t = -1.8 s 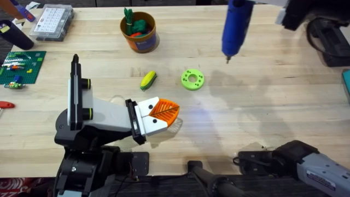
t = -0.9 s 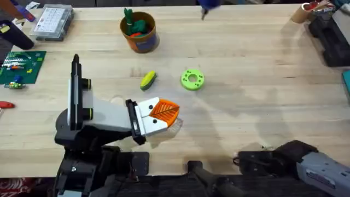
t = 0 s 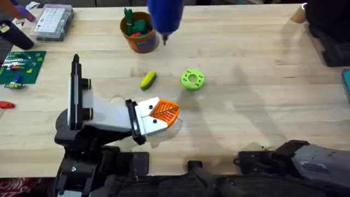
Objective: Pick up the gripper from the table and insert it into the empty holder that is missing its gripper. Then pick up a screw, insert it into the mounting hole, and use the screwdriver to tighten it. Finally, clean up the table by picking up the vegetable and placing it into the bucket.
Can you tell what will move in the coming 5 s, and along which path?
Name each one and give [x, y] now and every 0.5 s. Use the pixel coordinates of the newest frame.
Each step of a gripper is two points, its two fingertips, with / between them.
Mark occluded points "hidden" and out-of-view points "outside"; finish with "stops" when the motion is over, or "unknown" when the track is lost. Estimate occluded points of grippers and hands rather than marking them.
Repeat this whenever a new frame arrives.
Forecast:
blue electric screwdriver: [165, 8] [144, 16] [132, 23] [132, 30] [133, 34] [132, 39] [133, 44] [135, 47] [132, 49] [132, 51] [132, 52]
right gripper: outside outside [108, 1]/[114, 0] [112, 5]/[117, 0] [116, 16]/[119, 0] [118, 30]/[120, 3] [123, 44]/[121, 14] [127, 55]/[123, 26] [126, 65]/[125, 36] [128, 69]/[127, 40] [128, 70]/[127, 41]

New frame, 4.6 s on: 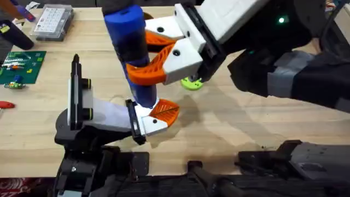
blue electric screwdriver: [132, 51] [132, 52] [132, 53] [133, 54] [133, 54] [133, 54] [130, 57] [132, 54] [133, 56] stops
right gripper: [128, 70]/[127, 40] [128, 70]/[126, 41] [127, 70]/[126, 42] [127, 70]/[126, 43] [128, 69]/[127, 42] [128, 69]/[127, 42] [125, 75]/[124, 47] [127, 71]/[126, 43] [128, 72]/[127, 45] stops

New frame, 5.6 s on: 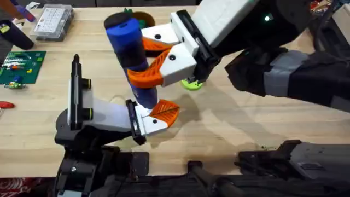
blue electric screwdriver: [133, 59] [132, 59] [131, 60] [130, 60] [130, 61] [121, 38] [133, 36] [168, 30] [211, 36] [219, 48] [227, 60]
right gripper: [128, 74]/[127, 47] [127, 76]/[126, 48] [126, 77]/[125, 49] [126, 77]/[124, 49] [126, 77]/[124, 49] [99, 28]/[102, 10] [107, 18]/[108, 0] [149, 26]/[154, 8] [195, 41]/[205, 21] [205, 53]/[211, 37] [214, 65]/[218, 53]

